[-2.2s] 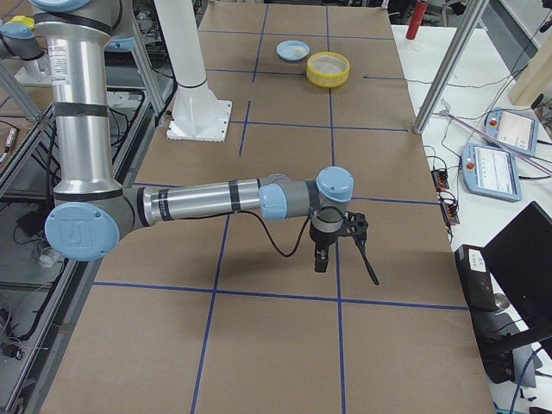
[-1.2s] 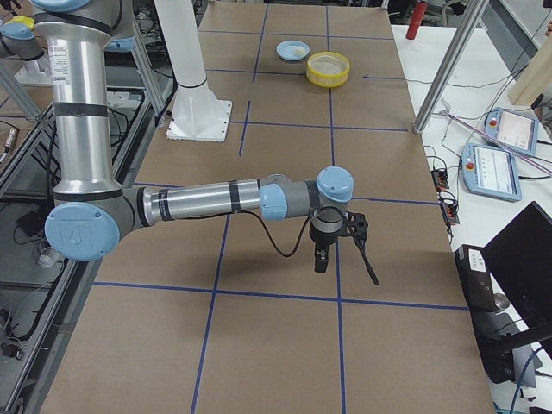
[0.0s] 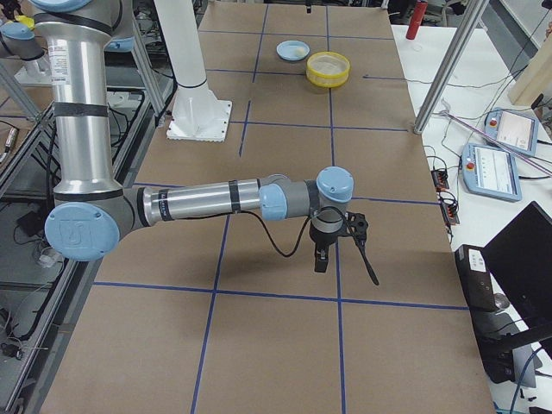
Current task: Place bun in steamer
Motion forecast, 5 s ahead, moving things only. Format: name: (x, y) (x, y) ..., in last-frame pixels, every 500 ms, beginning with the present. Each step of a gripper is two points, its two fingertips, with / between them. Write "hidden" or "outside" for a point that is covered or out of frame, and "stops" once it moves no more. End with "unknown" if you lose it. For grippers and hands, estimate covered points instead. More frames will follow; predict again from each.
white bun: (298, 52) (298, 52) (298, 52) (298, 52) (299, 52) (299, 52) (300, 51) (300, 51) (307, 37) (315, 22) (322, 11)
robot's left gripper: (310, 9)/(308, 17) (306, 29)/(305, 37) (303, 42)/(302, 49) (300, 47)/(298, 55) (298, 50)/(296, 58) (299, 52)/(297, 59) (298, 54)/(297, 58) (298, 55)/(298, 57) (294, 46)/(293, 48) (302, 21)/(301, 23) (321, 14)/(321, 16)

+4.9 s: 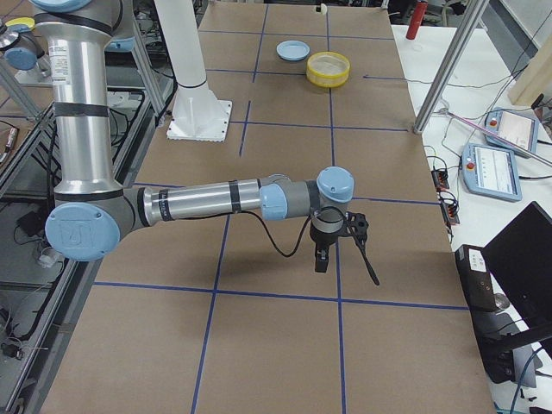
white bun: (322, 9) (325, 28) (328, 46) (329, 59) (328, 63) (327, 67) stops
robot's left gripper: (318, 13)/(318, 16) (324, 37)/(324, 39) (326, 55)/(325, 58) (326, 62)/(326, 64) (325, 66)/(324, 69) (325, 67)/(324, 71) (326, 60)/(324, 69) (333, 29)/(331, 37) outside outside outside

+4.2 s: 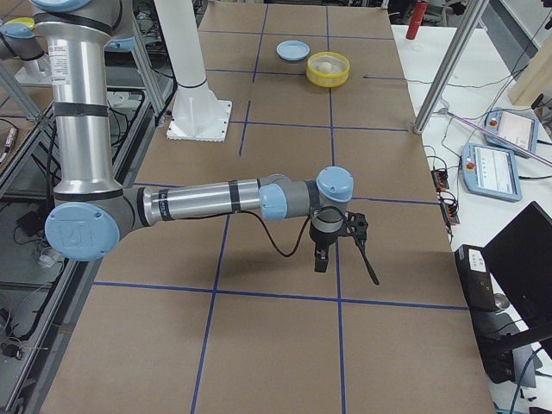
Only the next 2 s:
robot's left gripper: outside outside stops

